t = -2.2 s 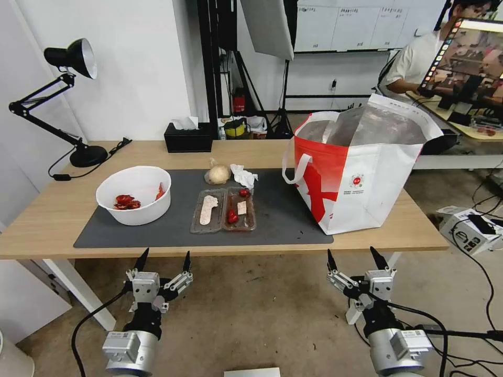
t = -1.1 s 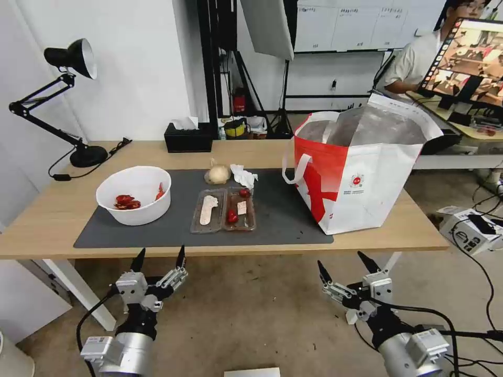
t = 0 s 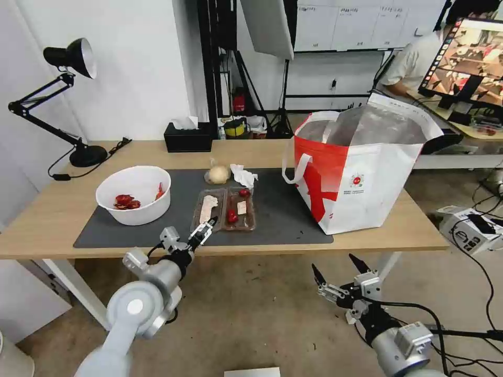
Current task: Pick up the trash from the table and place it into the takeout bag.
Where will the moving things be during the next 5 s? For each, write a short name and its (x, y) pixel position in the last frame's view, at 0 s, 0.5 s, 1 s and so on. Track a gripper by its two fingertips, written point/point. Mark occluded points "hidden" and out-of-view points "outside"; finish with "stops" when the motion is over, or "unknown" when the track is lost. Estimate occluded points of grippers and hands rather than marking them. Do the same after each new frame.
clear plastic clamshell box: (224, 210) (224, 210) (226, 207) (233, 206) (238, 207) stops
robot's left gripper: (201, 238)/(216, 218) (211, 234)/(227, 214) (209, 223)/(222, 201) (220, 213)/(233, 192) (228, 198)/(250, 187) (237, 194)/(253, 206) (254, 203)/(256, 204) (243, 209)/(243, 209) (238, 212)/(238, 213) (235, 213)/(235, 213) (233, 212)/(233, 212)
robot's right gripper: (351, 257)/(313, 267) (352, 260)/(315, 269) (350, 262)/(313, 272) (354, 262)/(317, 271) (360, 264)/(321, 273) (355, 263)/(318, 269) (349, 242)/(318, 241) (336, 213)/(316, 204) (304, 203)/(287, 191) (273, 205)/(252, 193) (259, 207)/(238, 195)

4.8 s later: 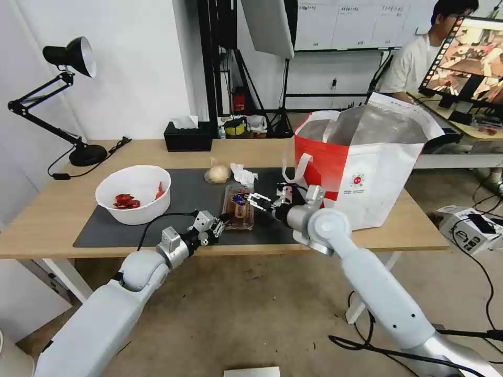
clear plastic clamshell box: (238, 207) (238, 207) (236, 207) (235, 208) (232, 208) (239, 183) (301, 118) (330, 117) (347, 134) hidden hidden
robot's left gripper: (234, 213)/(234, 213) (232, 213)/(232, 214) (233, 214)/(233, 214) (230, 212)/(230, 212) (215, 208)/(215, 208) (196, 223)/(196, 223) (180, 229)/(195, 237) (169, 234)/(198, 247) stops
robot's right gripper: (263, 207)/(241, 196) (251, 208)/(228, 197) (243, 208)/(220, 198) (245, 213)/(226, 206) (235, 210)/(231, 209) (235, 184)/(234, 184) (288, 106)/(288, 106) (369, 94)/(368, 94) (366, 126)/(357, 120) (375, 127)/(352, 111) (357, 124)/(332, 112)

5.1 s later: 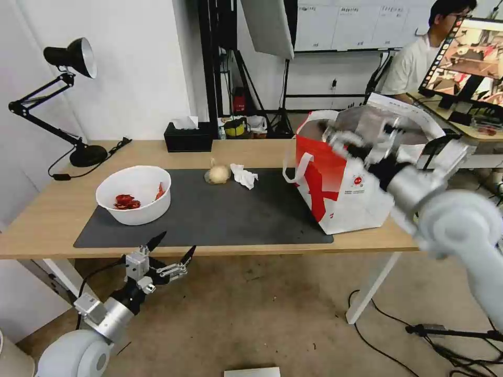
robot's left gripper: (164, 234)/(196, 247) (154, 237)/(185, 250) (133, 248)/(166, 259) (136, 251)/(168, 261) (145, 246)/(177, 258) (145, 250)/(177, 261) (143, 251)/(175, 262) (142, 249)/(174, 260) (144, 249)/(176, 260) (145, 248)/(177, 259) (148, 249)/(180, 260)
robot's right gripper: (346, 134)/(319, 126) (332, 196)/(299, 207) (343, 240)/(309, 248) (340, 248)/(307, 255) (296, 218)/(264, 226) (259, 179)/(231, 185) (254, 164)/(227, 168) (261, 168)/(235, 172) (262, 177)/(240, 180) (257, 178)/(248, 179) (252, 175)/(252, 175)

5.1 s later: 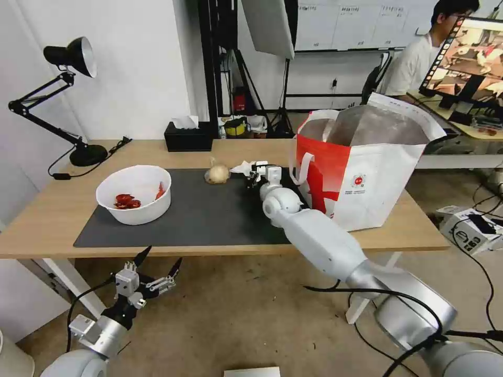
crumpled white tissue: (248, 169) (244, 166) (256, 139) (332, 93) (366, 104) (367, 121) hidden hidden hidden hidden hidden
robot's left gripper: (150, 248)/(182, 259) (150, 250)/(182, 261) (149, 247)/(182, 259) (161, 249)/(193, 262) (162, 250)/(194, 263) (163, 249)/(195, 262) (164, 249)/(196, 261) (164, 248)/(195, 260) (163, 247)/(195, 259) (163, 247)/(195, 259) (159, 245)/(191, 257)
robot's right gripper: (251, 172)/(251, 172) (247, 169)/(247, 169) (254, 147)/(254, 147) (353, 106)/(353, 106) (372, 109)/(364, 107) (376, 112)/(349, 108) (380, 124)/(343, 126) (386, 110)/(348, 126) (386, 107)/(351, 131) (377, 110)/(341, 124) (348, 125)/(316, 123)

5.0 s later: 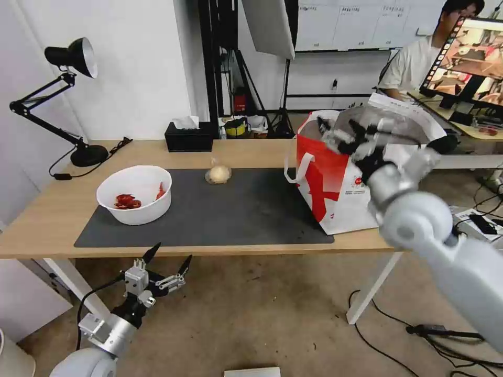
robot's left gripper: (159, 245)/(191, 257) (145, 243)/(179, 253) (144, 243)/(179, 254) (146, 246)/(180, 257) (147, 247)/(181, 258) (145, 245)/(179, 256) (147, 242)/(180, 254) (145, 246)/(177, 257) (143, 246)/(175, 256) (145, 244)/(177, 255) (148, 244)/(180, 254)
robot's right gripper: (348, 125)/(316, 123) (324, 161)/(289, 170) (335, 225)/(300, 231) (334, 243)/(299, 249) (333, 245)/(298, 251) (327, 236)/(293, 242) (298, 199)/(268, 208) (263, 179)/(234, 184) (242, 164)/(215, 167) (238, 156)/(212, 160) (233, 161)/(209, 169)

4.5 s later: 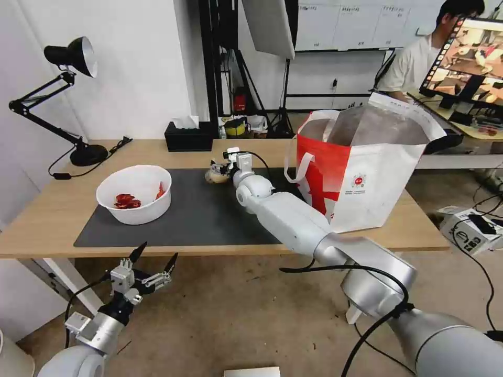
plastic-wrapped bun: (218, 174) (218, 174) (218, 174) (218, 174) (218, 173) (216, 169) (212, 160) (222, 151) (264, 129) (306, 108) (346, 94)
robot's right gripper: (238, 156)/(212, 160) (233, 161)/(209, 169) (234, 164)/(211, 174) (232, 167)/(210, 178) (229, 170)/(214, 177) (223, 173)/(220, 175) (217, 166)/(216, 166) (224, 159)/(223, 159) (262, 154)/(261, 154) (309, 117)/(308, 117) (350, 101)/(349, 101)

